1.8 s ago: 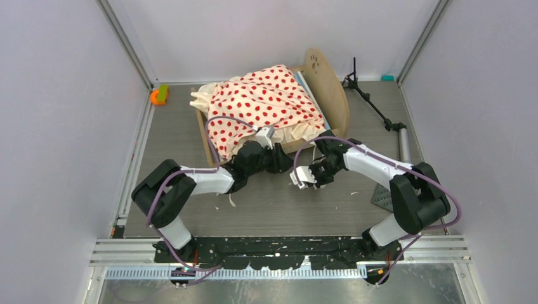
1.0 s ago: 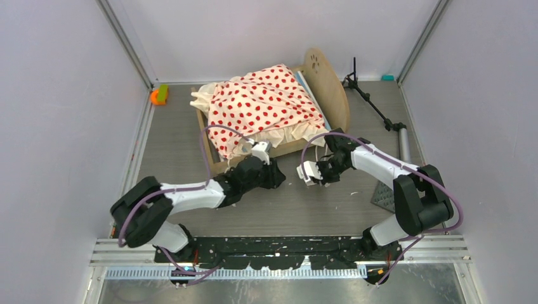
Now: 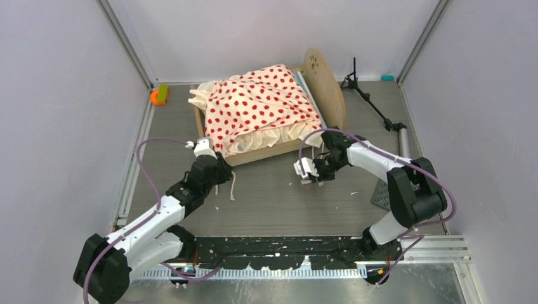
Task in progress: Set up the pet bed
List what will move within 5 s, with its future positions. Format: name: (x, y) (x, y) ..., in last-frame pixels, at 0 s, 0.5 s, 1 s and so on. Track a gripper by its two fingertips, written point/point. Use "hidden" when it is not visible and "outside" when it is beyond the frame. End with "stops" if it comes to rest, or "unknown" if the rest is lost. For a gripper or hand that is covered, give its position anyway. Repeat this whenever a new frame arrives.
wooden pet bed frame: (272, 109) (270, 108) (270, 108) (270, 108) (268, 109) (259, 112) (252, 113) stops
red polka-dot cushion with frill and ties: (259, 107) (258, 107) (257, 107) (257, 107) (256, 107) (247, 109) (241, 111) stops
robot's left gripper: (223, 168)/(229, 167) (199, 176)/(207, 173) (210, 167)/(216, 165) (218, 152)/(222, 151) (205, 152)/(208, 151) (184, 154)/(187, 152) (190, 153)/(196, 150) (237, 153)/(243, 153) (260, 157)/(266, 158) (270, 166)/(276, 166) (280, 171)/(288, 172)
robot's right gripper: (312, 181)/(312, 181) (306, 181)/(306, 181) (305, 179)/(305, 179) (305, 178)/(305, 178) (304, 178)/(304, 178) (302, 178)/(302, 178) (300, 178)/(300, 178) (301, 174)/(301, 174) (301, 166)/(301, 166) (305, 165)/(305, 165) (309, 165)/(309, 165)

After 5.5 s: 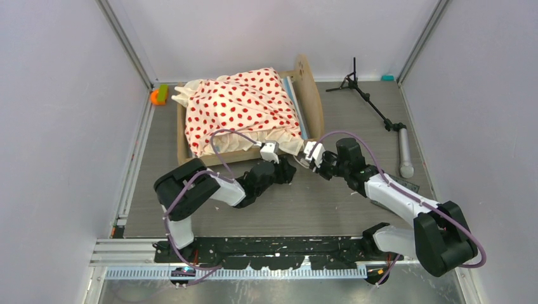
robot's left gripper: (286, 166)/(295, 167) (287, 161)/(299, 163) (291, 160)/(303, 161) (292, 158)/(303, 159) (297, 154)/(301, 154) (299, 156)/(300, 156) stops
robot's right gripper: (311, 166)/(311, 166) (311, 168)/(311, 168) (311, 170)/(311, 170) (311, 172)/(311, 172) (311, 172)/(311, 172) (310, 170)/(310, 170) (313, 167)/(313, 167) (309, 161)/(309, 161) (307, 158)/(307, 158) (300, 156)/(300, 156) (298, 161)/(298, 161)

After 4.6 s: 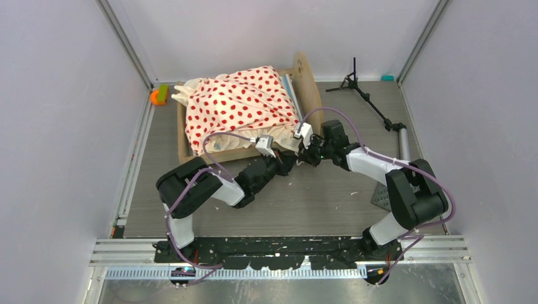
robot's left gripper: (297, 156)/(297, 156) (297, 156)/(297, 156) (297, 156)/(297, 156) (297, 157)/(299, 157) (292, 153)/(298, 154) (282, 159)/(287, 159) (277, 158)/(284, 156) (279, 156)/(286, 153) (281, 155)/(288, 152) stops

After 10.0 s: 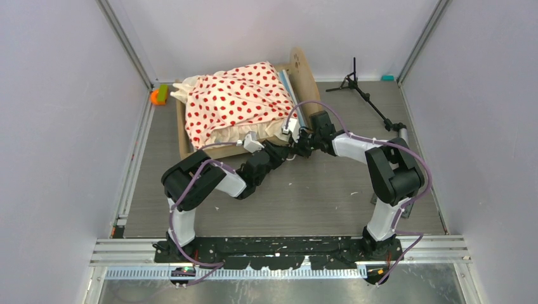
robot's left gripper: (283, 150)/(288, 147) (281, 150)/(287, 145) (278, 149)/(284, 144) (278, 147)/(284, 142) (278, 147)/(284, 142) (263, 152)/(270, 148) (227, 163)/(229, 161) (213, 150)/(216, 148) (249, 151)/(253, 149) (251, 146)/(256, 144) (252, 147)/(256, 144)
robot's right gripper: (291, 151)/(291, 151) (290, 150)/(290, 150) (289, 150)/(289, 150) (287, 153)/(287, 153) (289, 150)/(289, 150) (290, 149)/(290, 149) (289, 148)/(289, 148) (288, 146)/(288, 146) (286, 143)/(286, 143) (285, 142)/(285, 142) (280, 139)/(280, 139)

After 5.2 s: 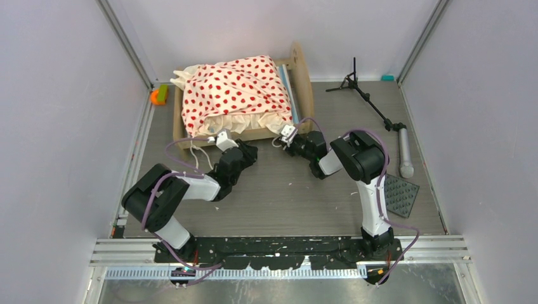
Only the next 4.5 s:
robot's left gripper: (251, 149)/(255, 147) (250, 149)/(256, 146) (255, 145)/(265, 140) (262, 144)/(272, 139) (267, 139)/(270, 137) stops
robot's right gripper: (277, 138)/(277, 138) (272, 142)/(272, 142) (271, 143)/(271, 143) (272, 143)/(272, 143) (272, 143)/(272, 143) (275, 146)/(277, 140) (282, 149)/(287, 139) (286, 152)/(291, 142) (285, 151)/(290, 142) (285, 146)/(285, 145)

